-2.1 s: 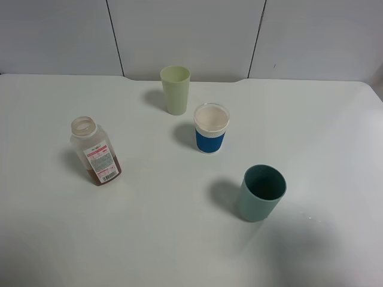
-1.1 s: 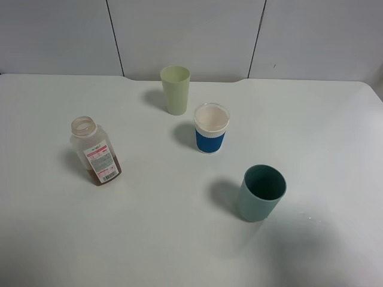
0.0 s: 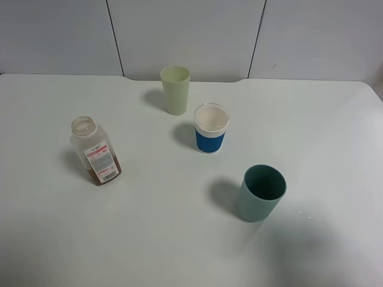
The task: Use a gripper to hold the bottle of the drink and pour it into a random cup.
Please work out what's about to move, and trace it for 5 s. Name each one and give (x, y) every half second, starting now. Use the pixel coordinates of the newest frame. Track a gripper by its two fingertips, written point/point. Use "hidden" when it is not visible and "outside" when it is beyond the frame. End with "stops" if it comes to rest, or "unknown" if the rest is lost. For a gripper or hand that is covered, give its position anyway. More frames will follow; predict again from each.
black robot gripper: outside outside outside outside outside outside (59, 204)/(20, 158) (88, 200)/(48, 161) (103, 183)/(66, 151) (105, 170)/(69, 142) (107, 162)/(70, 136)

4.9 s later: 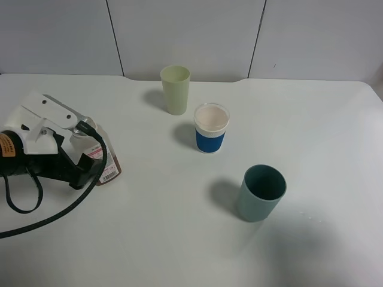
clear plastic drink bottle: (96, 151) (96, 151) (96, 151) (96, 151) (96, 151) (98, 152) (100, 153) (103, 155) (86, 132) (73, 123) (73, 104)
black robot gripper: (103, 161)/(66, 135) (118, 167)/(85, 140) (121, 161)/(78, 142) (126, 157)/(76, 143) (131, 168)/(79, 150) (131, 169)/(83, 153) (125, 164)/(87, 153) (120, 159)/(90, 152) (106, 135)/(75, 133) (94, 126)/(63, 125) (93, 108)/(63, 106)

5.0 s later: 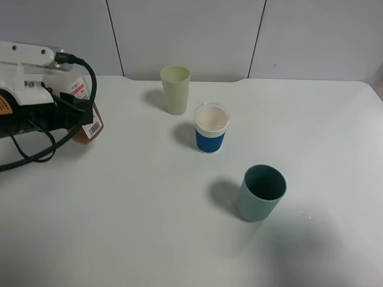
clear plastic drink bottle: (73, 103) (79, 88) (87, 70) (95, 54) (110, 52) (125, 72) (140, 88) (157, 95) (164, 99) (169, 103) (173, 105)
black robot gripper: (93, 106)/(63, 104) (103, 100)/(68, 90) (116, 93)/(75, 76) (126, 81)/(82, 60) (143, 81)/(96, 55) (157, 105)/(112, 69) (174, 121)/(126, 77) (188, 123)/(144, 80) (190, 123)/(151, 82) (189, 124)/(155, 84) (188, 123)/(158, 84)

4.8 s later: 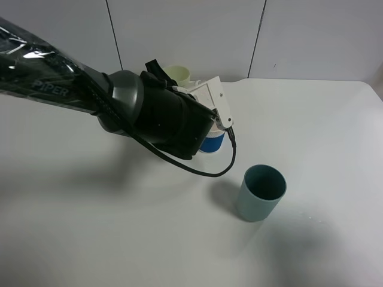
clear plastic drink bottle: (172, 106) (173, 103) (174, 99) (177, 96) (178, 93) (176, 92) (174, 94) (172, 94) (171, 93) (171, 90) (171, 89)
black robot gripper: (189, 124)/(157, 85) (188, 122)/(160, 82) (187, 120)/(163, 78) (189, 116)/(165, 76) (189, 113)/(168, 72) (184, 112)/(169, 72) (179, 113)/(169, 73) (175, 114)/(170, 74) (174, 112)/(171, 73) (172, 110)/(171, 70) (171, 109)/(172, 69)

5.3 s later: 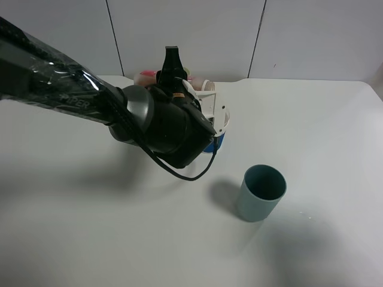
black robot gripper: (170, 109)/(172, 69) (170, 108)/(173, 68) (169, 107)/(174, 67) (169, 107)/(175, 67) (169, 107)/(176, 67) (168, 106)/(176, 67) (166, 105)/(173, 65) (165, 104)/(172, 64) stops

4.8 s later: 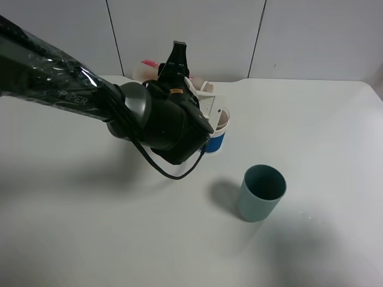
clear plastic drink bottle: (171, 83) (171, 83) (172, 82) (173, 81) (175, 78) (176, 77) stops
black robot gripper: (164, 103)/(175, 63) (164, 103)/(176, 63) (165, 102)/(177, 63) (165, 100)/(179, 62) (166, 98)/(183, 60) (166, 97)/(184, 59) (166, 96)/(185, 59) stops

